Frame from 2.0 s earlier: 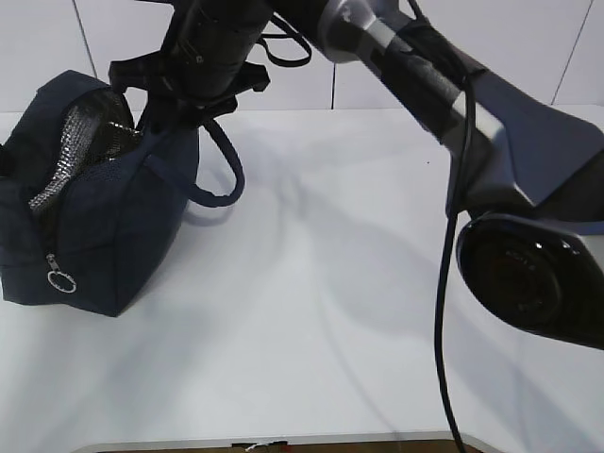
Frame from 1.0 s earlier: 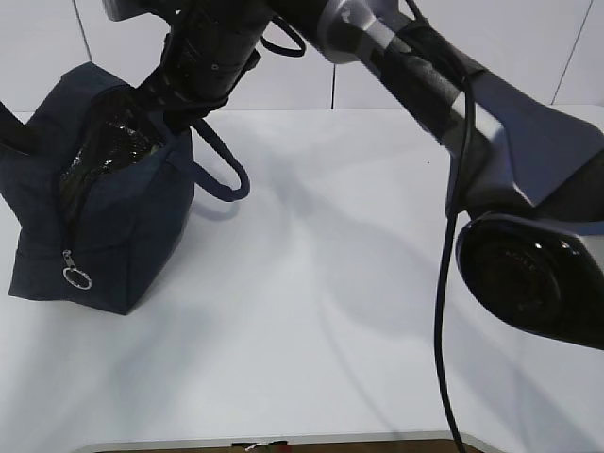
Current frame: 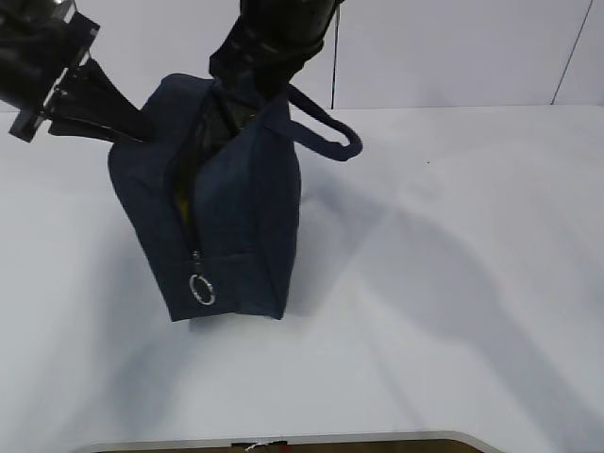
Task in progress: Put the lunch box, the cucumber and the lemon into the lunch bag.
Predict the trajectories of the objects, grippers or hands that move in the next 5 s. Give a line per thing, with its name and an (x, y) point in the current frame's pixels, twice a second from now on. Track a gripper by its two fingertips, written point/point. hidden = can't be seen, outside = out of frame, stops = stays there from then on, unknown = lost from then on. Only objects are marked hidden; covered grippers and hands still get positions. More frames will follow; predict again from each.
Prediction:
navy lunch bag: (215, 195) (278, 190) (302, 189) (314, 188) (326, 187) (328, 188) stops
robot's left gripper: (152, 139)/(153, 138) (236, 146)/(238, 145) (242, 158)/(243, 157) (237, 165)/(252, 154) (235, 146)/(258, 127) (228, 123)/(251, 102) (169, 153)/(194, 144) (88, 124)/(118, 120) outside outside outside
robot's right gripper: (266, 89)/(267, 89) (323, 65)/(324, 65) (325, 75)/(327, 73) (309, 82)/(337, 63) (319, 11)/outside outside outside (409, 48)/(448, 21) (378, 152)/(412, 126) (361, 217)/(392, 193) (351, 304)/(377, 277)

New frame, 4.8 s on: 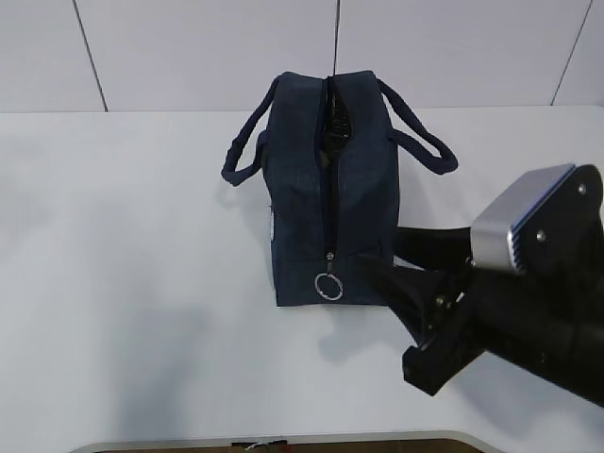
robot's right gripper: (364, 272)/(392, 245) (333, 317)/(358, 292) (331, 324)/(357, 302) (319, 321)/(344, 303) (306, 311)/(332, 294) (295, 305)/(321, 289) (295, 312)/(320, 295) (303, 314)/(329, 297) (305, 311)/(330, 295) (309, 308)/(326, 297) (315, 304)/(323, 299)

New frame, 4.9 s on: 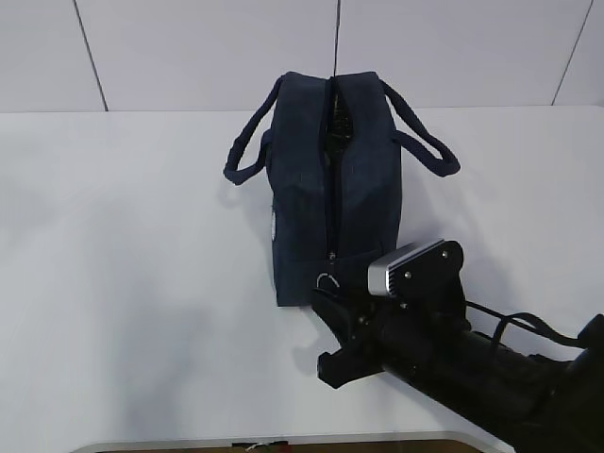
navy lunch bag: (334, 189) (335, 189) (339, 190) (343, 191) (344, 193) (346, 195) (345, 196) (344, 196) (343, 195) (333, 189) (320, 185)
robot's left gripper: outside outside outside outside outside outside outside/(21, 153) (17, 169)/(40, 170) (39, 178)/(60, 180) (83, 185)/(103, 191) (118, 223)/(138, 232)
robot's right gripper: (314, 304)/(324, 299) (321, 305)/(321, 305) (339, 320)/(340, 320) (348, 299)/(349, 299) (351, 290)/(351, 290) (359, 285)/(359, 285) (347, 267)/(347, 267) (353, 235)/(353, 234) (360, 188)/(360, 188) (340, 160)/(340, 160) (313, 141)/(313, 141)

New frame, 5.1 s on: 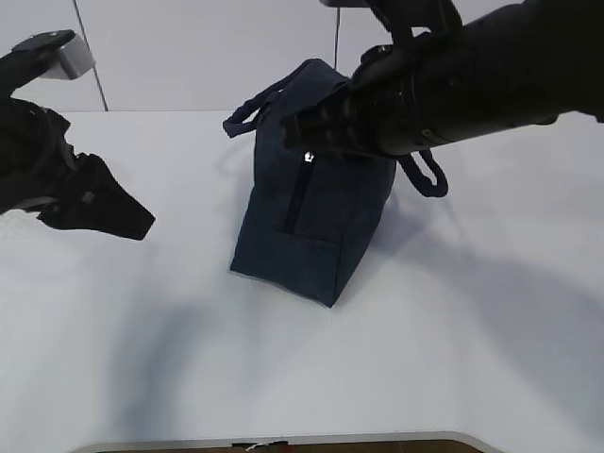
navy lunch bag: (317, 184) (315, 186) (314, 187) (314, 188) (310, 192) (305, 200) (297, 209) (285, 213) (280, 215) stops
robot's left gripper: (132, 220)/(151, 229) (175, 185)/(193, 199) (235, 207)/(253, 225) (261, 211)/(276, 223) (269, 228)/(269, 228) (264, 246)/(264, 246) (249, 260)/(249, 260) (230, 259)/(230, 259) (223, 266)/(223, 266) stops
robot's right gripper: (311, 141)/(311, 141) (307, 147)/(308, 147) (308, 152)/(309, 152) (308, 152)/(309, 152) (306, 139)/(306, 139) (299, 114)/(299, 114) (302, 96)/(303, 96) (310, 78)/(310, 78) (320, 79)/(321, 79) (347, 86)/(348, 86) (341, 107)/(342, 107)

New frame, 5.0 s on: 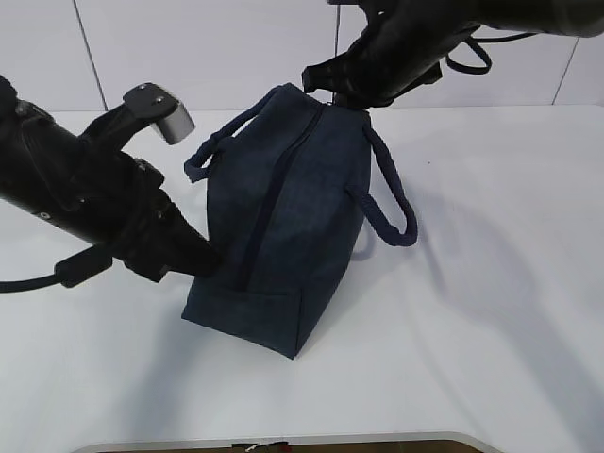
navy lunch bag: (280, 220) (274, 220) (268, 221) (265, 221) (262, 223) (259, 226) (253, 237) (248, 234) (243, 230) (235, 234) (229, 238)
robot's left gripper: (223, 269)/(223, 269) (193, 222)/(209, 229) (187, 119)/(206, 124) (220, 102)/(240, 105) (250, 119)/(269, 118) (264, 141)/(269, 140) (253, 158)/(253, 158) (251, 156)/(251, 156) (247, 140)/(247, 140) (241, 145)/(241, 145) (239, 147)/(239, 147)
robot's right gripper: (341, 107)/(342, 107) (337, 113)/(338, 113) (337, 108)/(337, 108) (333, 109)/(334, 109) (333, 109)/(333, 109) (333, 109)/(333, 109) (331, 128)/(331, 128) (335, 99)/(335, 99) (353, 129)/(354, 129) (345, 159)/(345, 159) (337, 172)/(337, 172)

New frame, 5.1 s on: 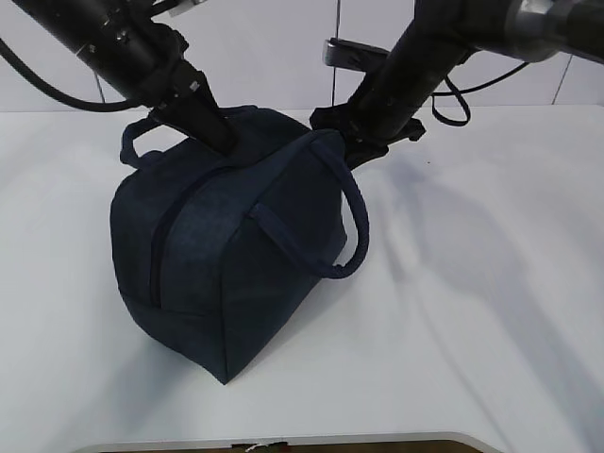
robot's left gripper: (238, 147)/(238, 147) (238, 148)/(238, 148) (226, 151)/(236, 152) (201, 158)/(228, 159) (179, 120)/(206, 117) (96, 64)/(126, 61) outside/(29, 55) outside outside stops
robot's right gripper: (337, 172)/(337, 172) (334, 172)/(334, 172) (314, 157)/(341, 158) (308, 104)/(341, 107) (321, 64)/(355, 66) (364, 38)/(402, 37) (469, 36)/(515, 25) (534, 140)/(584, 127) (596, 227)/outside outside outside

